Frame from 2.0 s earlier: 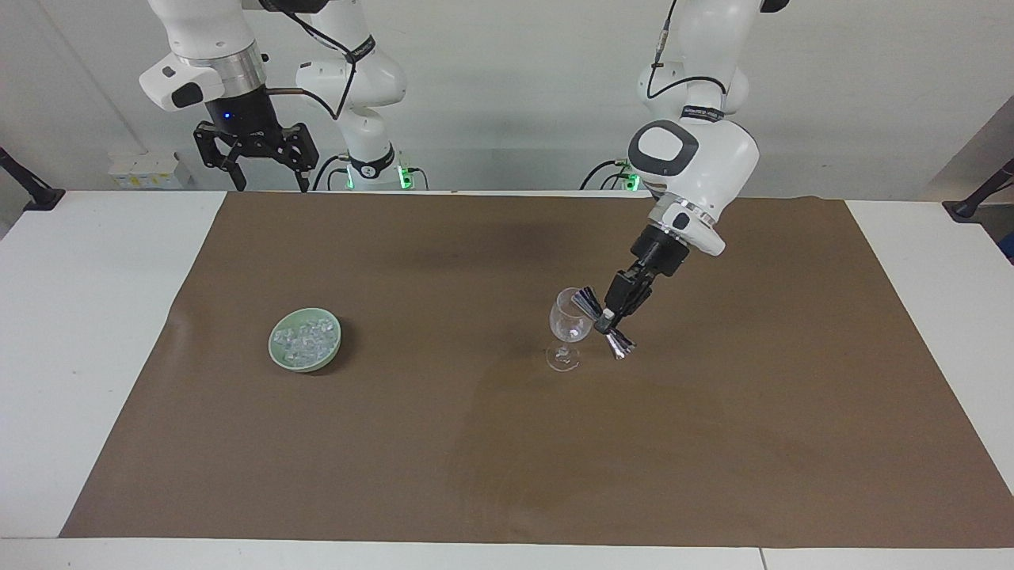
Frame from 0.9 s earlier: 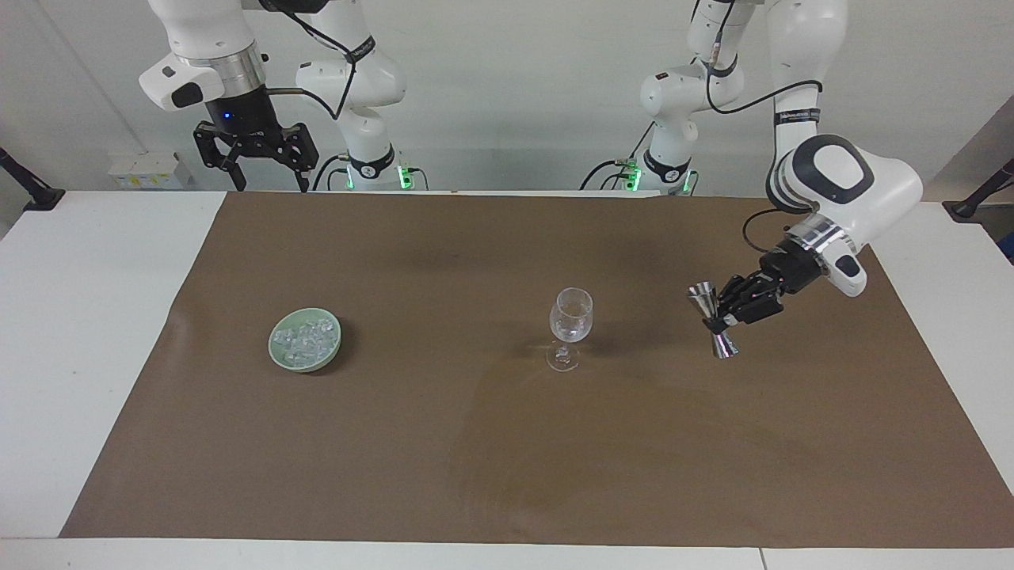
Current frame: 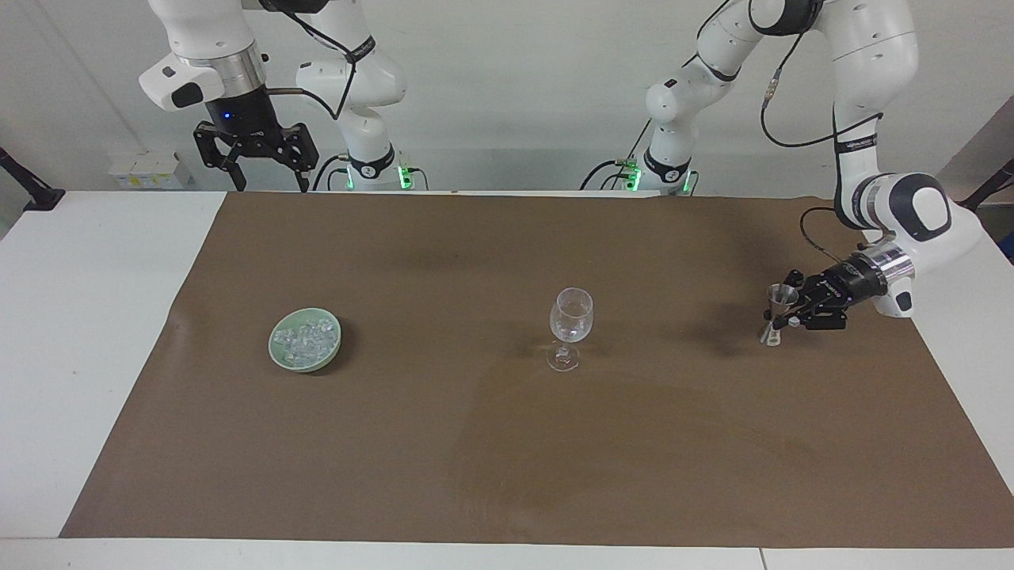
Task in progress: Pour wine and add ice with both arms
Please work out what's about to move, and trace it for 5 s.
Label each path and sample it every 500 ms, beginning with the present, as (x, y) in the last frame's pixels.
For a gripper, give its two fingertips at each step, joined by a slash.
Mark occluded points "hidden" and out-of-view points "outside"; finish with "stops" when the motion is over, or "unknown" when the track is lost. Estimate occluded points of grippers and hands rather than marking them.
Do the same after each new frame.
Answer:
metal jigger: (776, 315) (765, 328) (760, 337) (756, 340) stops
robot's left gripper: (774, 326)/(767, 318) (762, 341)/(756, 332) (756, 349)/(751, 339) (751, 351)/(746, 342) (749, 352)/(744, 342) (748, 352)/(743, 343) (748, 352)/(743, 343) (747, 353)/(742, 342) (758, 364)/(742, 330) (769, 365)/(749, 325) (790, 356)/(771, 317)
robot's right gripper: (243, 186)/(303, 188) (243, 186)/(303, 188) (243, 186)/(303, 188) (243, 186)/(303, 188) (241, 186)/(300, 188) (226, 192)/(285, 195) (237, 245)/(292, 248) (257, 292)/(307, 293) (262, 305)/(311, 307) (275, 318)/(321, 319) (280, 323)/(324, 324)

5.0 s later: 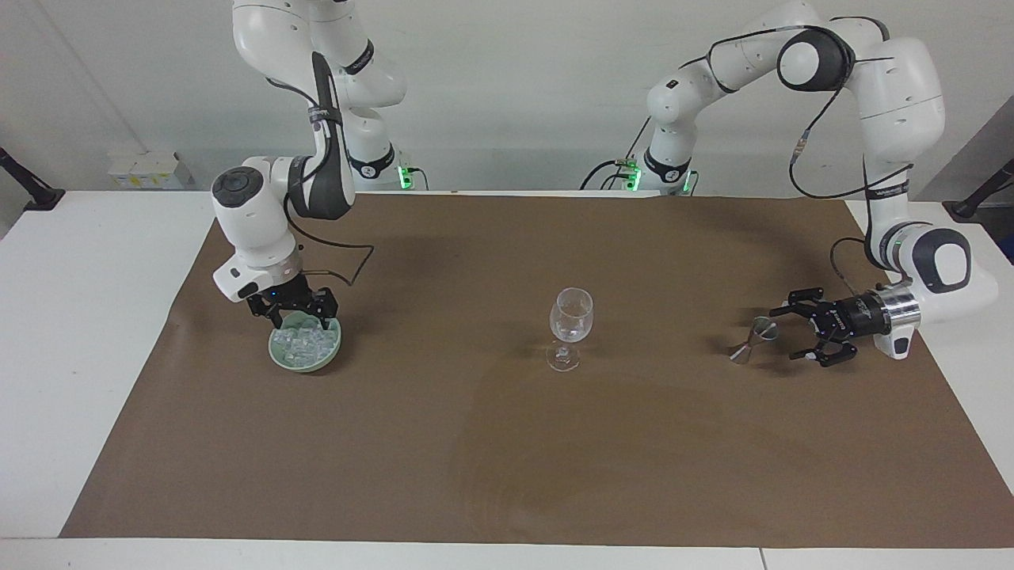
clear ice cube: (306, 331) (306, 331) (306, 331) (306, 331) (306, 331) (299, 322) (309, 310) (348, 296) (426, 277) (510, 259) (539, 265)
robot's left gripper: (790, 356)/(771, 317) (838, 350)/(818, 312) (847, 315)/(835, 281) (826, 273)/(832, 246) (783, 231)/(821, 218) (791, 192)/(847, 191) (799, 182)/(853, 179) (793, 173)/(848, 171) (776, 178)/(832, 177) stops
robot's right gripper: (280, 323)/(324, 324) (288, 329)/(321, 329) (291, 327)/(323, 328) (293, 327)/(317, 328) (297, 327)/(310, 327) (294, 316)/(306, 317) (297, 301)/(311, 301) (363, 284)/(378, 284) (454, 266)/(469, 267) (520, 251)/(533, 252) (553, 267)/(563, 269)

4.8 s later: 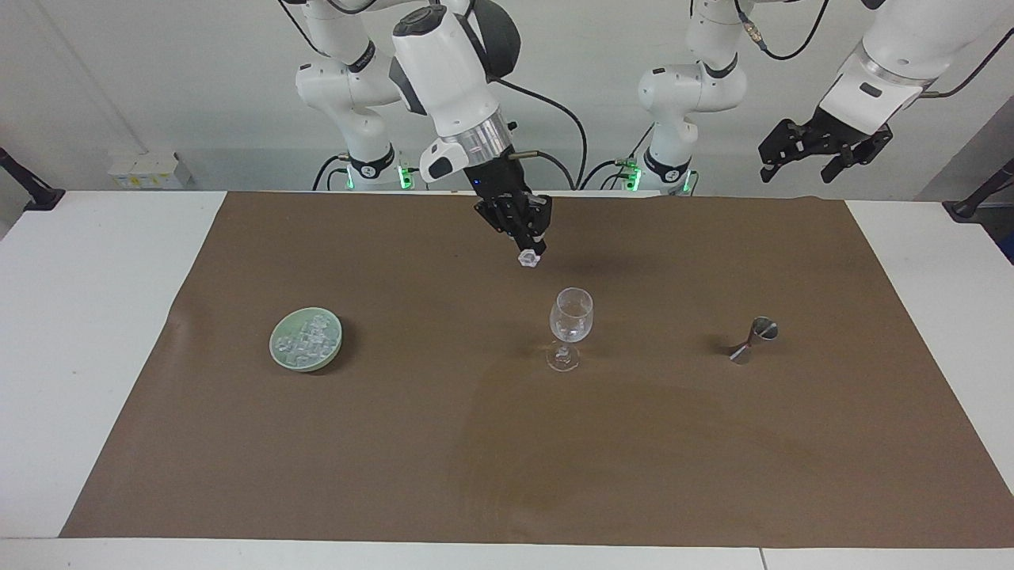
clear ice cube: (529, 256) (551, 275) (584, 284) (581, 291) (574, 314) (571, 328) stops
robot's left gripper: (768, 178)/(824, 178) (767, 193)/(823, 194) (763, 218)/(816, 218) (764, 217)/(818, 217) (765, 217)/(819, 217) (765, 217)/(819, 216) (763, 217)/(817, 216) (766, 207)/(820, 207) (774, 209)/(828, 208) (773, 207)/(826, 206) (762, 205)/(814, 204)
robot's right gripper: (545, 255)/(556, 257) (560, 277)/(570, 280) (590, 276)/(600, 279) (580, 284)/(589, 288) (570, 281)/(594, 290) (533, 284)/(573, 289) (445, 273)/(492, 277) (352, 244)/(404, 251) (301, 217)/(358, 224) (279, 212)/(338, 217) (227, 211)/(288, 215)

